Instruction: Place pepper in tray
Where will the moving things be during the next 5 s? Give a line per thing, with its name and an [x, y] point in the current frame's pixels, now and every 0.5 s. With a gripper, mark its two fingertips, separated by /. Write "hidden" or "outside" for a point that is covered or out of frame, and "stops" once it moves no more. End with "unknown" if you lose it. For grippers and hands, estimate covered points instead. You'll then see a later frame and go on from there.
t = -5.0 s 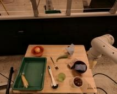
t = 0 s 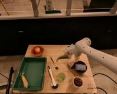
robot's right gripper: [76, 62]/[70, 52] [75, 61]/[69, 51] [72, 61]/[65, 52] [69, 62]/[62, 53] [67, 62]/[60, 53] [66, 62]/[60, 54] [66, 63]/[60, 54] [66, 63]/[60, 55] [67, 63]/[61, 55] [67, 63]/[62, 55] [68, 63]/[63, 54]

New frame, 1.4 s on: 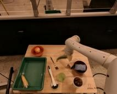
robot's right gripper: [69, 62]/[62, 53] [67, 62]/[61, 53] [66, 62]/[60, 53] [66, 62]/[60, 54] [66, 63]/[60, 55] [66, 63]/[61, 55] [67, 63]/[62, 55] [68, 63]/[62, 55] [69, 63]/[63, 54] stops

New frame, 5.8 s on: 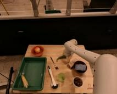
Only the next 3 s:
green chili pepper: [62, 58] [61, 57] [60, 57] [59, 57] [58, 57] [57, 57] [56, 57]
robot's right gripper: [67, 61]/[63, 56] [64, 58]/[64, 58] [64, 57]/[64, 57] [64, 55]/[64, 55] [62, 55]/[62, 54] [60, 54]/[59, 54] [56, 55]/[56, 55]

